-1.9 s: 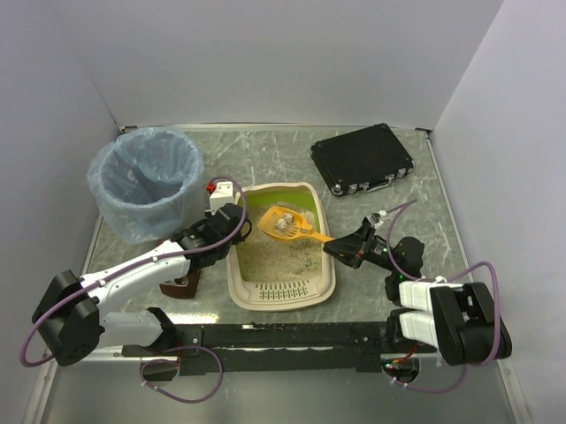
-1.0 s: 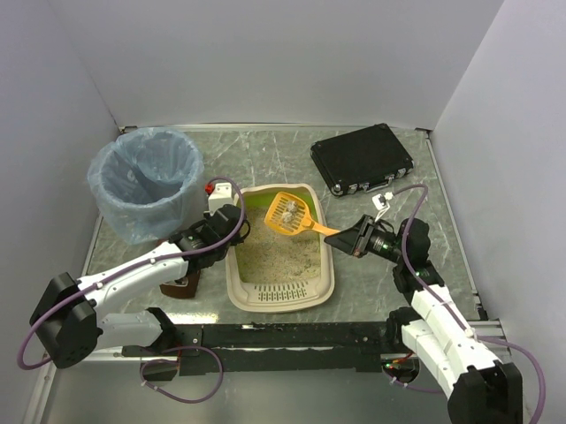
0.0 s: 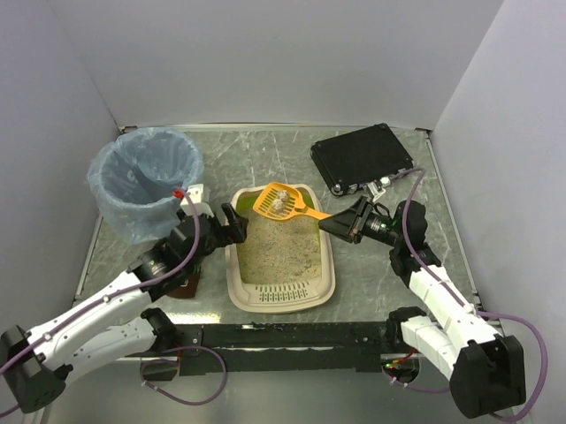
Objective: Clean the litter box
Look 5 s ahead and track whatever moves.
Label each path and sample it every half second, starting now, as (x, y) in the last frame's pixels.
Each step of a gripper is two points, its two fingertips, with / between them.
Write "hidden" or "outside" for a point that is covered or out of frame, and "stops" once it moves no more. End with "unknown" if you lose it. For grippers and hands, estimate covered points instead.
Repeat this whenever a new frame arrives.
orange slotted litter scoop: (285, 204) (241, 168) (186, 151) (159, 165) (154, 168) (181, 139) (266, 142) (310, 215) (310, 234) (287, 238) (267, 231)
pale litter clump: (279, 201) (233, 166) (177, 153) (149, 172) (139, 184) hidden hidden hidden hidden hidden hidden
robot's left gripper: (217, 222)/(246, 219) (218, 241)/(244, 238) (218, 242)/(244, 239) (218, 242)/(244, 239) (219, 242)/(245, 238) (218, 241)/(244, 237) (226, 234)/(251, 230) (238, 222)/(241, 222) stops
robot's right gripper: (319, 222)/(319, 224) (285, 182)/(286, 185) (205, 156)/(208, 158) (192, 178)/(195, 175) (190, 180)/(191, 174) (203, 159)/(206, 153) (318, 169)/(322, 167) (339, 226)/(344, 225) (326, 228)/(331, 228) (305, 237)/(310, 238) (285, 229)/(289, 231)

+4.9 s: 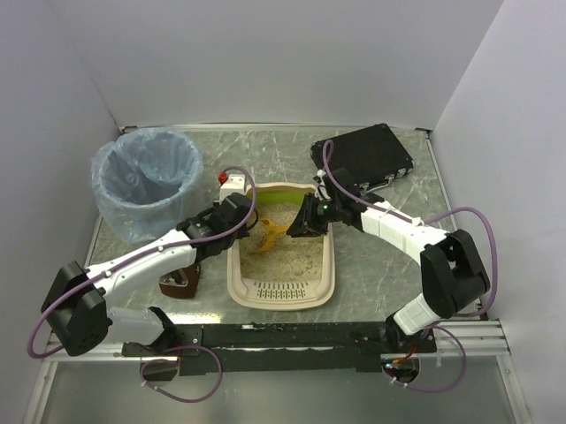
orange slotted litter scoop: (268, 234) (265, 225) (264, 225) (266, 228) (266, 229) (262, 228) (259, 227) (261, 225) (265, 221) (271, 219) (280, 218)
robot's right gripper: (287, 233)/(291, 235) (281, 212)/(284, 214) (283, 212)/(285, 214) (286, 214)/(288, 216) (283, 214)/(285, 215) (277, 216)/(280, 217) (275, 212)/(278, 214) (284, 214)/(286, 215) (290, 210)/(291, 212) (301, 208)/(302, 209) (321, 204)/(322, 206)

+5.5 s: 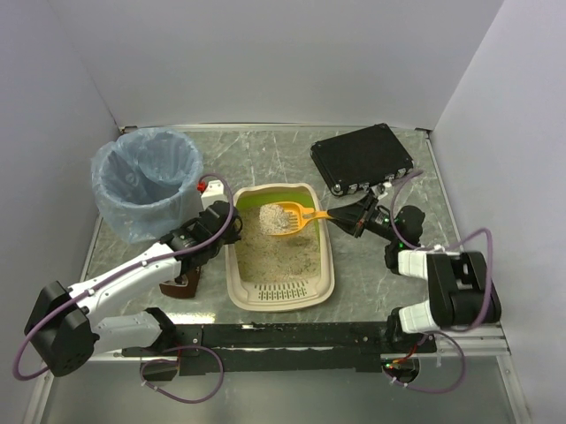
orange slotted litter scoop: (288, 218) (290, 217) (293, 220) (288, 222) (288, 220) (291, 222) (293, 223) (294, 224) (298, 224) (300, 217) (290, 192)
round grey litter clump: (283, 221) (285, 221) (286, 226) (282, 227) (283, 225) (284, 229) (285, 232) (283, 236) (286, 236) (288, 228) (276, 204)
robot's left gripper: (232, 226)/(235, 225) (235, 225)/(238, 225) (235, 225)/(238, 225) (235, 225)/(238, 225) (235, 225)/(238, 224) (236, 225)/(239, 224) (235, 225)/(238, 224) (236, 225)/(239, 225) (238, 224)/(240, 224) (232, 219)/(258, 213) (223, 217)/(249, 211)
robot's right gripper: (328, 210)/(327, 214) (330, 211)/(329, 213) (331, 213)/(331, 215) (329, 215)/(328, 218) (329, 215)/(328, 218) (332, 214)/(332, 216) (329, 219)/(329, 221) (332, 217)/(333, 219) (337, 219)/(337, 220) (338, 222)/(338, 224) (339, 192)/(339, 194)

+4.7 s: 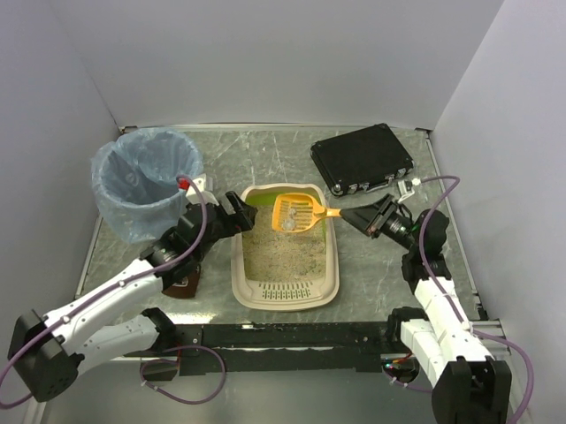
orange slotted litter scoop: (301, 213) (281, 177) (214, 119) (186, 129) (190, 134) (270, 124) (318, 171) (334, 195) (340, 217) (336, 218) (332, 216)
beige and green litter box: (285, 246) (285, 246) (285, 246) (285, 246) (285, 246) (285, 246) (288, 244) (295, 243) (308, 246) stops
round grey litter clump: (288, 224) (267, 189) (199, 131) hidden hidden hidden hidden hidden hidden hidden hidden
robot's left gripper: (228, 215)/(255, 209) (217, 229)/(243, 223) (214, 242)/(238, 235) (220, 249)/(243, 242) (222, 247)/(246, 240) (235, 232)/(256, 226) (242, 226)/(250, 226) (263, 210)/(268, 212) (295, 184)/(309, 204) (240, 204)/(268, 206) (241, 236)/(267, 235)
robot's right gripper: (341, 211)/(341, 213) (324, 175)/(325, 177) (253, 112)/(255, 115) (191, 138)/(195, 135) (203, 121)/(206, 118) (311, 125)/(314, 125) (347, 174)/(352, 175) (350, 192)/(354, 192) (358, 211)/(362, 211) (348, 207)/(353, 207) (345, 205)/(350, 206)

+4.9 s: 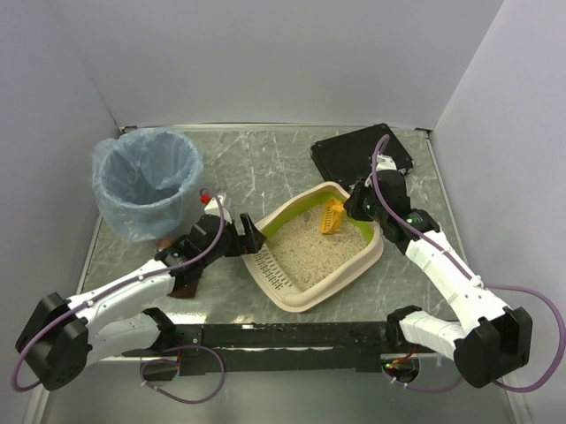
orange slotted litter scoop: (333, 216) (326, 219) (324, 219) (323, 221) (316, 219) (313, 216) (312, 215) (311, 217) stops
beige and green litter box: (311, 246) (311, 246) (311, 246) (310, 246) (308, 245) (307, 243) (306, 241) (306, 241) (296, 240) (292, 241) (292, 243)
robot's left gripper: (239, 240)/(265, 238) (256, 214)/(282, 222) (280, 210)/(289, 218) (284, 210)/(286, 213) (278, 206)/(281, 209) (278, 197)/(281, 200) (281, 198)/(284, 201) (280, 201)/(283, 204) (258, 212)/(262, 214) (252, 216)/(256, 218) (234, 203)/(264, 206)
robot's right gripper: (345, 205)/(350, 205) (341, 210)/(345, 211) (338, 213)/(342, 214) (340, 218)/(343, 220) (336, 218)/(340, 219) (333, 219)/(336, 221) (336, 220)/(338, 222) (334, 221)/(336, 223) (337, 224)/(339, 226) (342, 225)/(343, 227) (347, 219)/(347, 220)

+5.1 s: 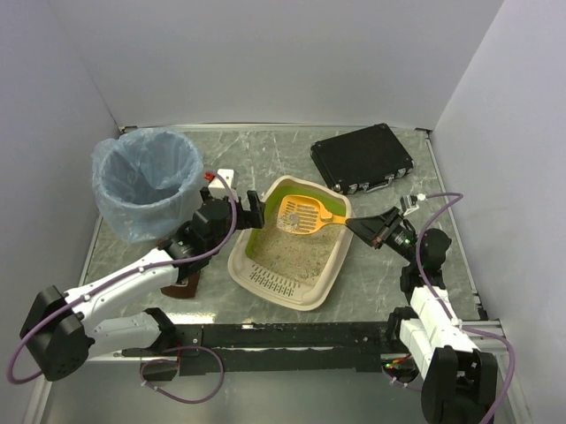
orange slotted litter scoop: (307, 216) (308, 212) (309, 209) (307, 205) (260, 179) (183, 150) (173, 164) (222, 134) (315, 152) (336, 190) (319, 212)
small grey litter clump: (294, 218) (297, 215) (299, 214) (298, 214) (248, 192) (170, 169) hidden hidden hidden hidden hidden
robot's left gripper: (234, 201)/(264, 204) (236, 200)/(266, 203) (232, 203)/(261, 205) (234, 213)/(262, 217) (232, 234)/(257, 243) (232, 237)/(256, 247) (235, 239)/(259, 248) (240, 234)/(265, 242) (246, 194)/(272, 203) (270, 184)/(287, 200) (260, 205)/(262, 206)
robot's right gripper: (347, 220)/(347, 221) (349, 217)/(348, 219) (348, 214)/(348, 217) (347, 210)/(347, 212) (298, 168)/(299, 170) (207, 129)/(210, 130) (197, 154)/(200, 152) (258, 122)/(260, 121) (350, 156)/(353, 157) (361, 202)/(364, 204) (345, 210)/(348, 211)

